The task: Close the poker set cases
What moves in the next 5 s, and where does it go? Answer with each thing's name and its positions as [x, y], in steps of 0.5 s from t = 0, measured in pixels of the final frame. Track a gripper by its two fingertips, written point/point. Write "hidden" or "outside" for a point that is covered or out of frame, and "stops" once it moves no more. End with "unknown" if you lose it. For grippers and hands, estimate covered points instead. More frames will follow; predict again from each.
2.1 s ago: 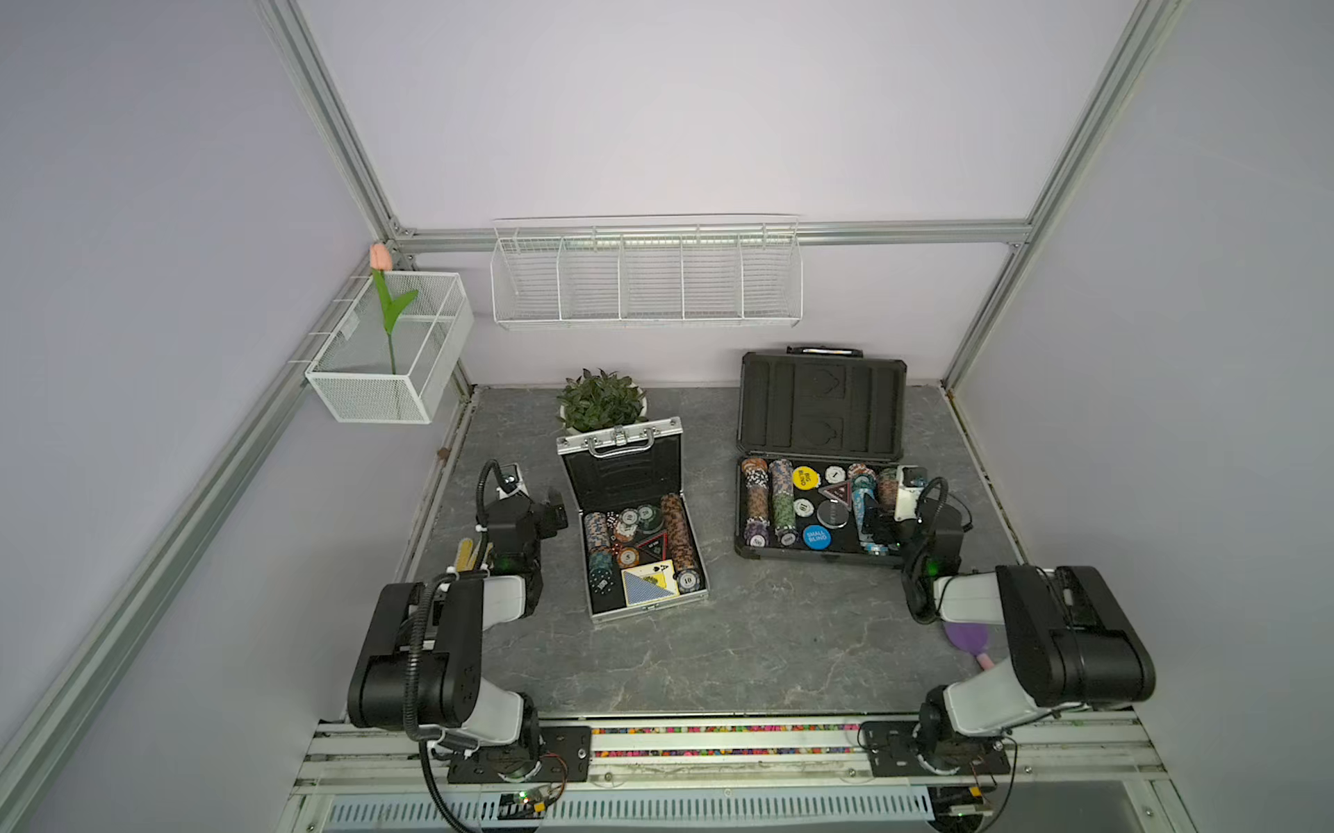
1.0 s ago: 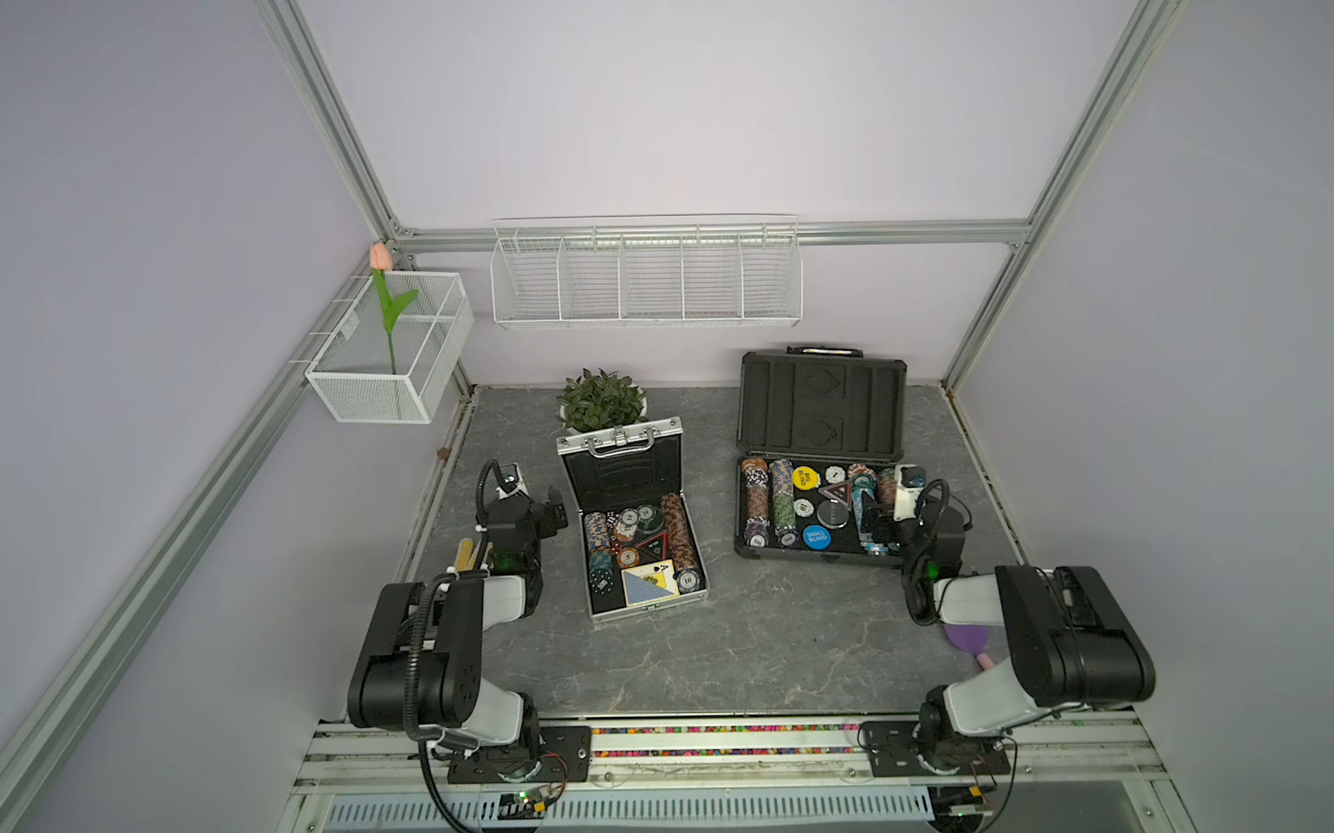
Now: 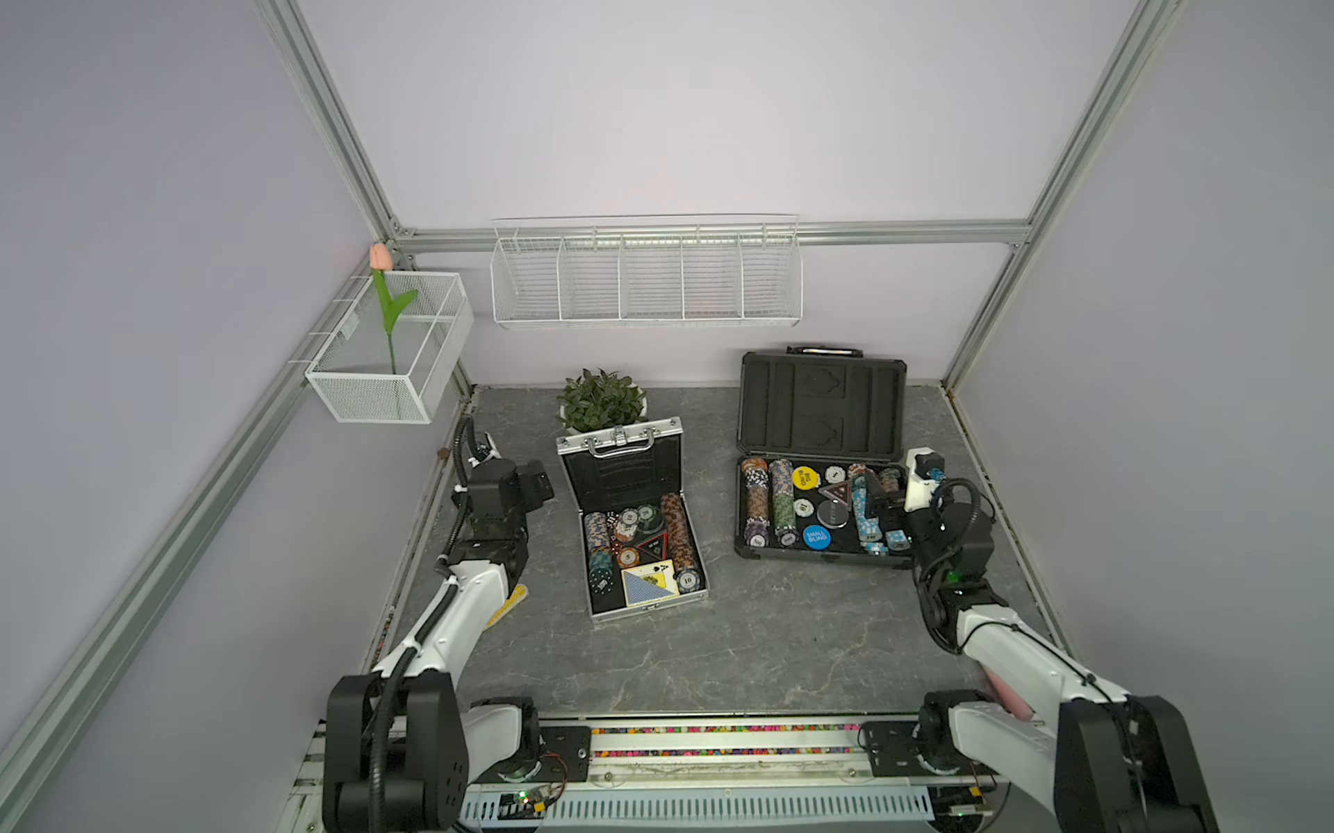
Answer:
small silver poker case: [634, 523] [634, 523] [634, 523] [634, 523] [634, 521] [643, 513] [655, 503] [667, 494] stops
robot's left gripper: [477, 484]/[530, 465] [489, 523]/[541, 496] [515, 559]/[563, 531] [527, 573]/[575, 548] [525, 573]/[573, 547] [525, 568]/[573, 543] [529, 568]/[578, 545] [550, 562]/[600, 546] [584, 558]/[635, 554] [600, 577]/[650, 578] [601, 589]/[651, 587]
robot's right gripper: [866, 471]/[915, 464] [806, 460]/[847, 448] [717, 475]/[753, 452] [677, 452]/[714, 426] [672, 437]/[699, 419] [672, 432]/[686, 422] [680, 425]/[688, 420] [710, 410]/[718, 407] stops

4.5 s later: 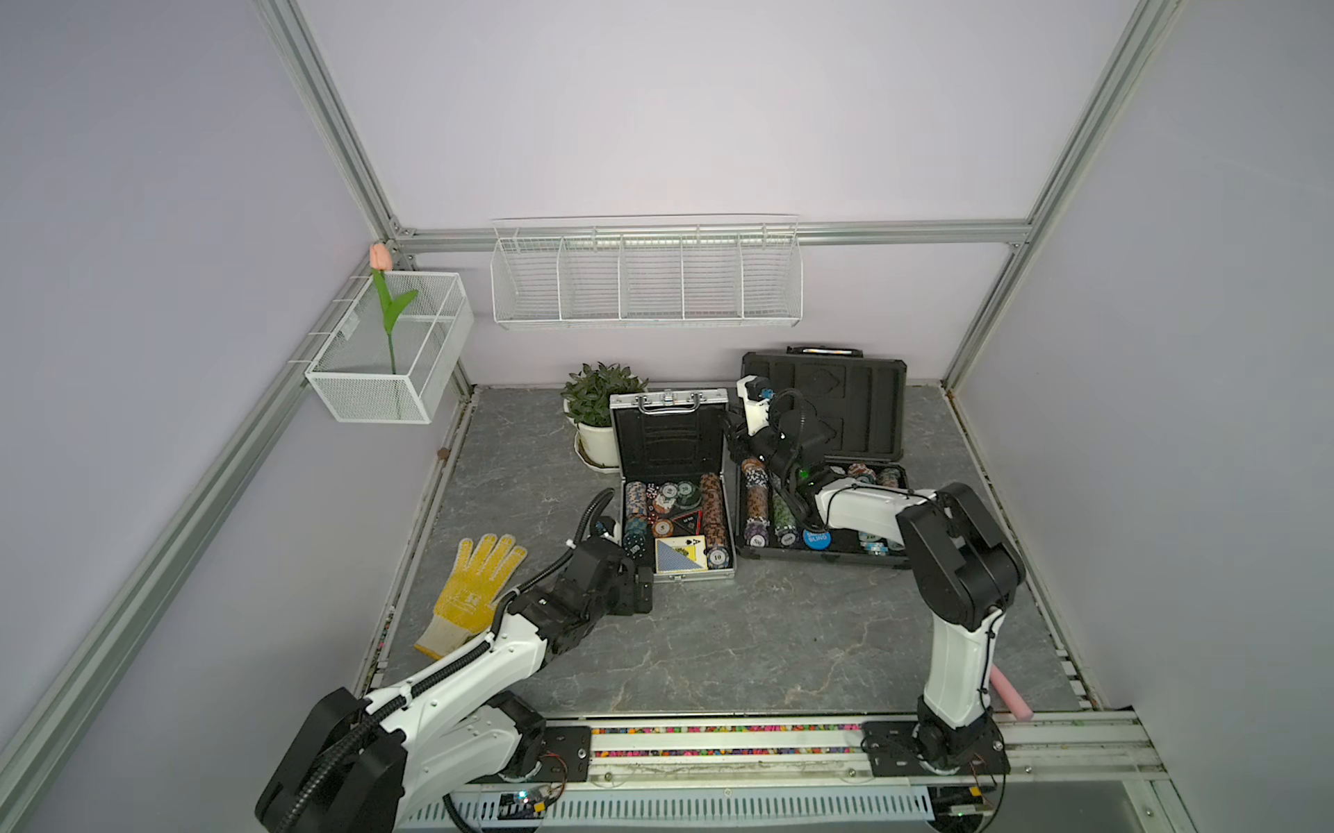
small silver poker case: [673, 489] [674, 497] [675, 505] [675, 519] stops
robot's left gripper: [600, 577]/[650, 578] [601, 589]/[651, 587] [597, 588]/[647, 583] [595, 589]/[646, 583] [591, 557]/[644, 552] [591, 531]/[646, 530] [615, 489]/[669, 490] [635, 487]/[687, 490] [640, 496]/[691, 500] [640, 503]/[689, 507] [638, 510]/[687, 514]
robot's right gripper: [717, 409]/[726, 404] [715, 414]/[725, 408] [715, 431]/[726, 425] [707, 476]/[736, 458] [707, 490]/[744, 469] [703, 511]/[741, 487] [702, 534]/[741, 509] [701, 546]/[739, 519] [703, 559]/[741, 532] [702, 571]/[740, 542] [715, 595]/[751, 567]

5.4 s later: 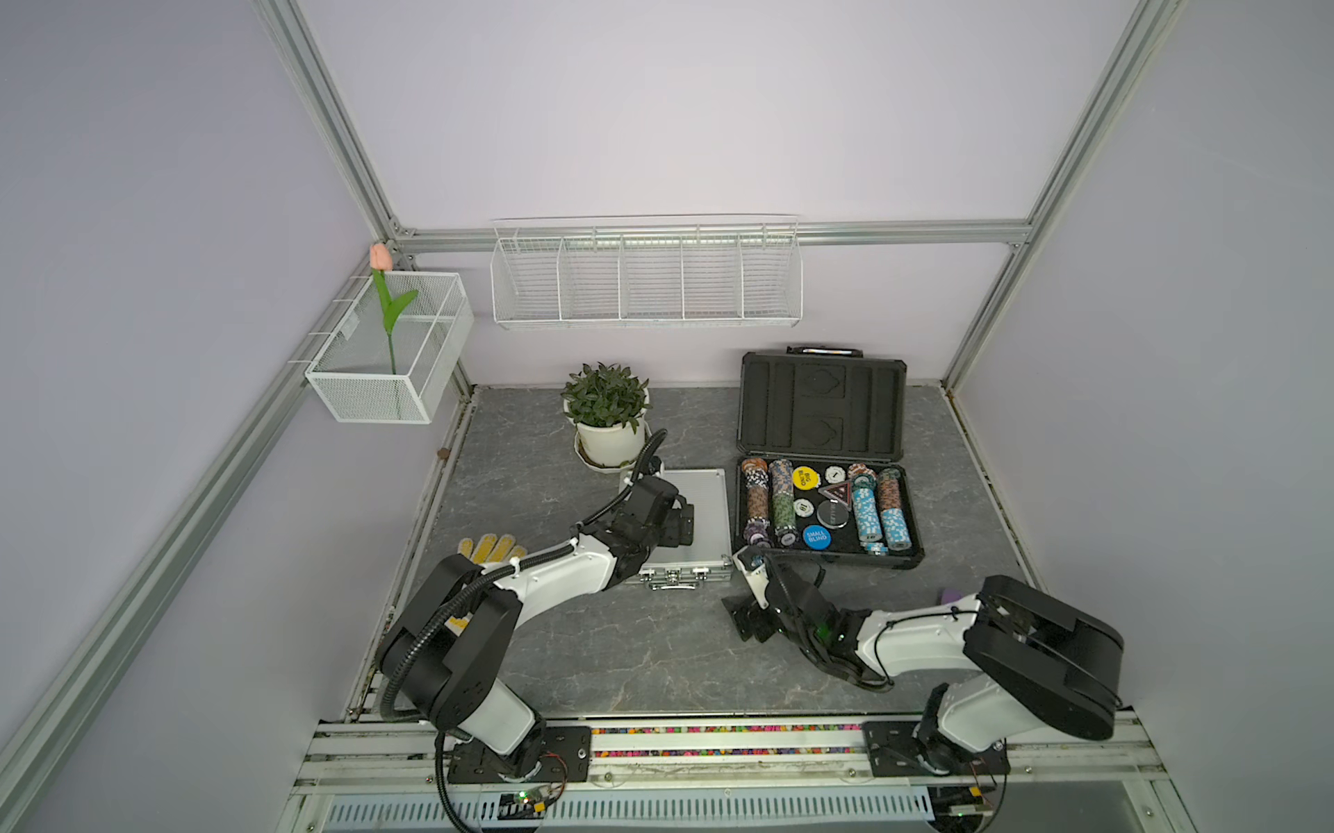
robot's left gripper: [638, 510]/[687, 513] [637, 513]/[685, 515] [631, 518]/[679, 515] [626, 521]/[674, 515] [623, 521]/[671, 514] [605, 536]/[653, 527] stops
robot's right gripper: [724, 601]/[761, 572] [712, 583]/[744, 547] [682, 581]/[701, 536] [675, 581]/[693, 536] [670, 585]/[687, 539] [663, 593]/[678, 544] [666, 590]/[681, 541] [663, 583]/[678, 538] stops

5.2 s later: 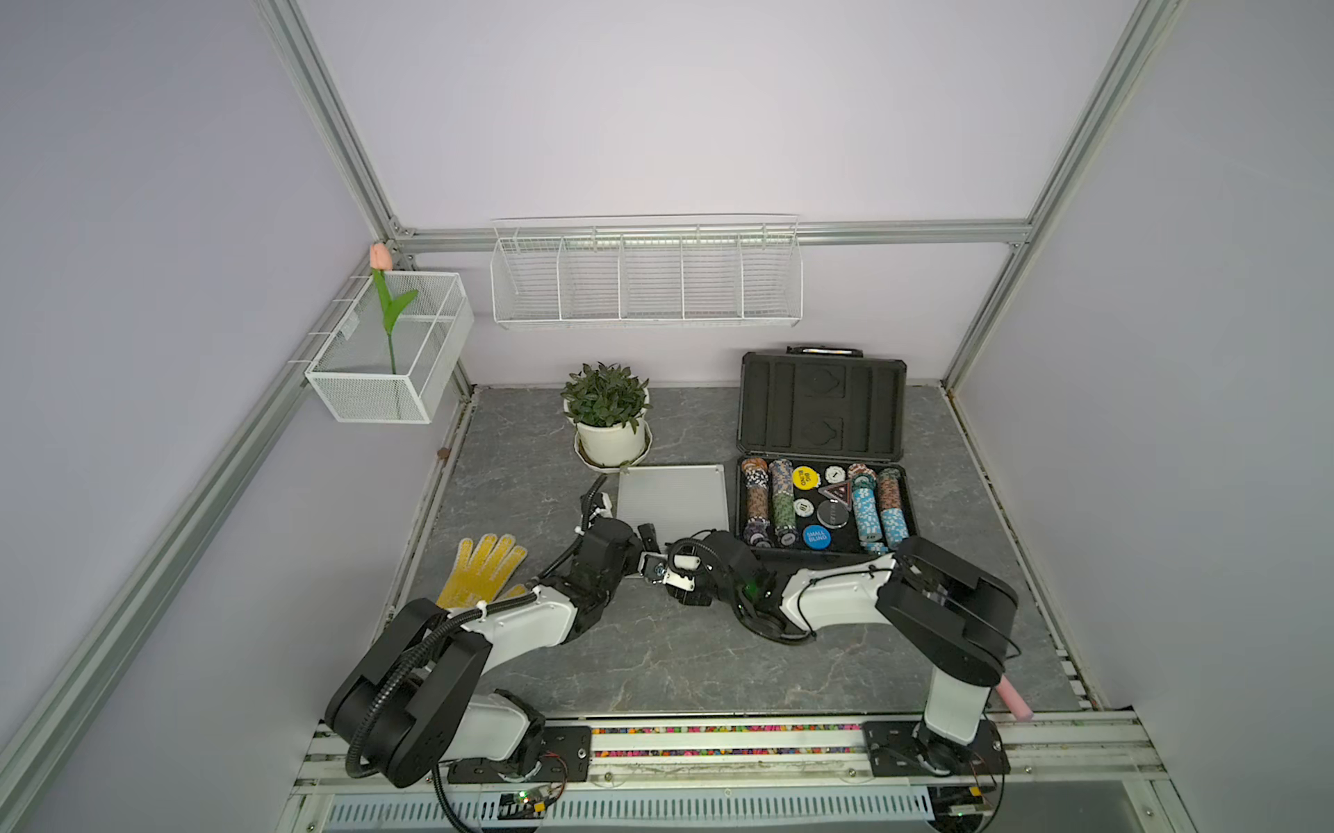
robot's right gripper: [663, 572]/[669, 546] [663, 569]/[667, 549] [663, 566]/[664, 552] [674, 561]/[680, 533] [690, 546]/[712, 500] [701, 562]/[723, 517] [694, 568]/[715, 522] [672, 564]/[691, 518] [688, 572]/[707, 525] [680, 578]/[695, 527] [670, 573]/[681, 523]

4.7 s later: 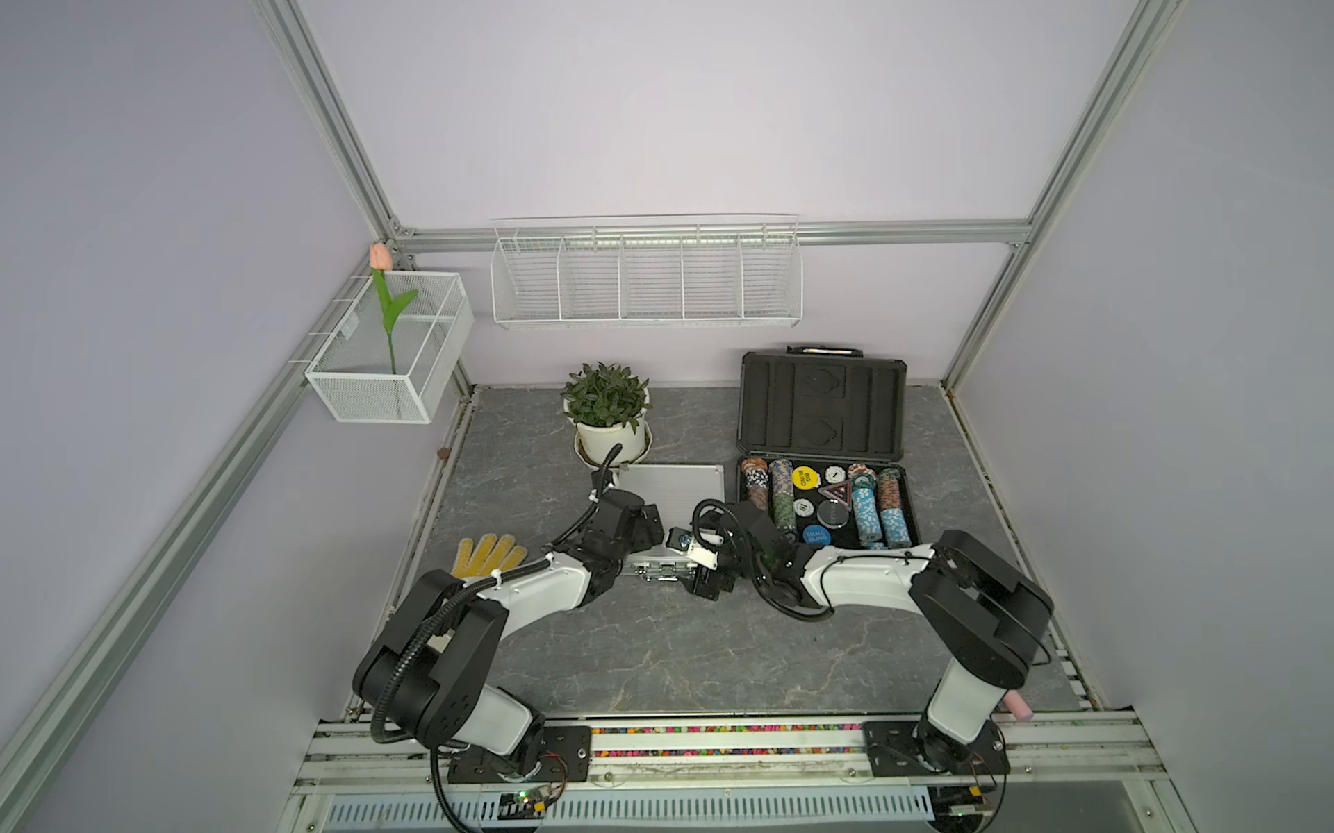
small silver poker case: [673, 519] [673, 519] [671, 517] [671, 516] [671, 516] [671, 516] [671, 516] [671, 516] [669, 515] [661, 510] [641, 505]
robot's left gripper: [606, 526]/[653, 515] [607, 529]/[653, 516] [608, 530]/[653, 517] [607, 531]/[652, 519] [606, 533]/[651, 520] [604, 535]/[650, 522] [601, 538]/[647, 525] [593, 533]/[641, 523] [588, 517]/[639, 510] stops
robot's right gripper: [678, 577]/[692, 526] [667, 573]/[676, 523] [663, 569]/[670, 519] [665, 571]/[672, 524] [661, 566]/[666, 532] [663, 564]/[666, 536] [663, 565]/[674, 519] [687, 559]/[703, 514] [706, 568]/[723, 524] [701, 557]/[719, 516] [687, 557]/[701, 516]

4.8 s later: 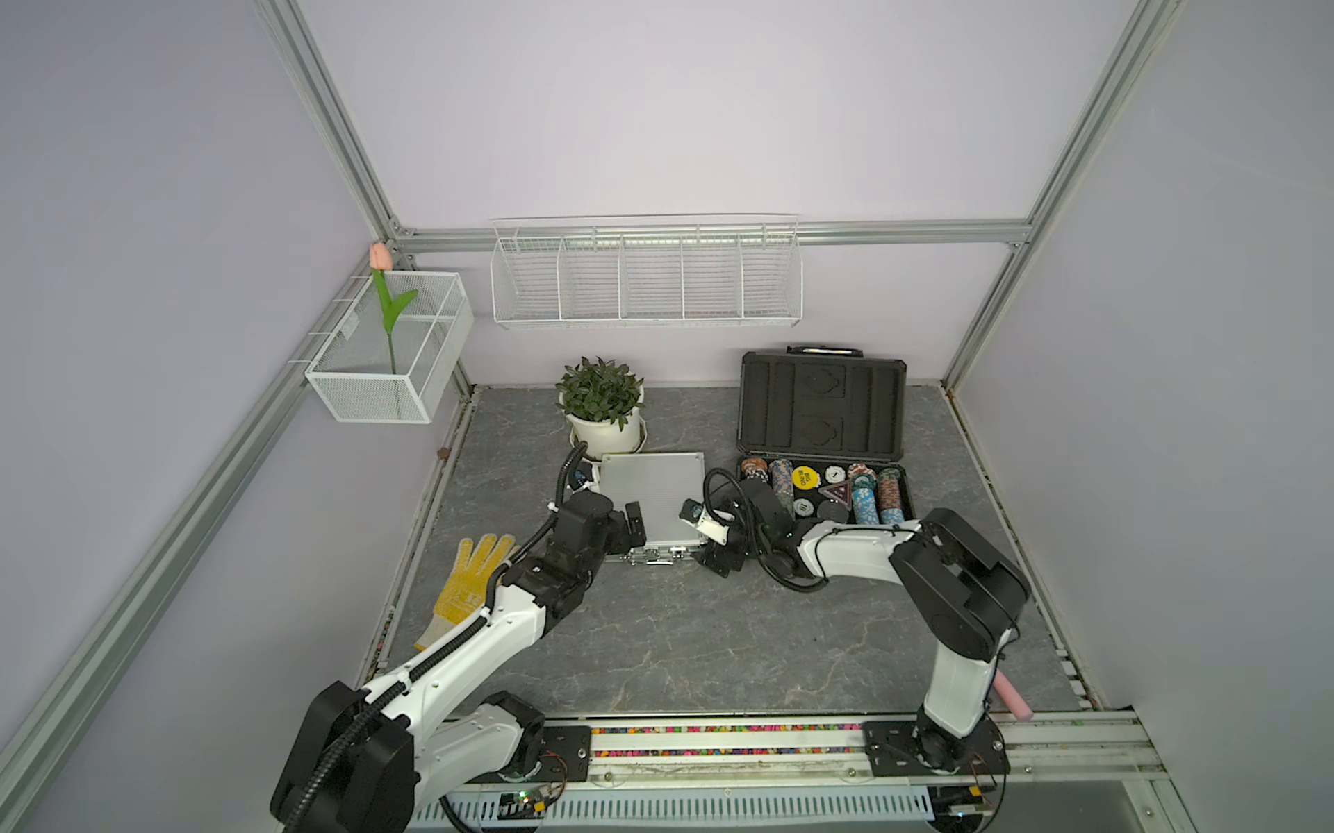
small silver poker case: [652, 504] [624, 507] [608, 508] stops
large black poker case: [823, 458] [823, 458] [823, 458] [823, 458] [823, 458] [823, 458] [823, 458] [823, 458] [821, 461] [808, 470] [800, 475]
robot's left gripper: [584, 513]/[636, 506] [583, 512]/[635, 505] [574, 510]/[628, 503] [620, 490]/[670, 492] [681, 480]/[724, 486] [714, 493]/[748, 501] [724, 501]/[745, 505] [737, 504]/[745, 506] [737, 505]/[743, 506] [710, 508]/[713, 509] [705, 510]/[708, 510]
robot's right gripper: [692, 555]/[707, 515] [665, 559]/[677, 517] [644, 559]/[657, 519] [708, 470]/[744, 441] [792, 427]/[836, 416] [802, 429]/[846, 421] [800, 432]/[844, 425] [799, 434]/[843, 426] [806, 430]/[850, 422] [844, 419]/[890, 418] [871, 414]/[918, 416]

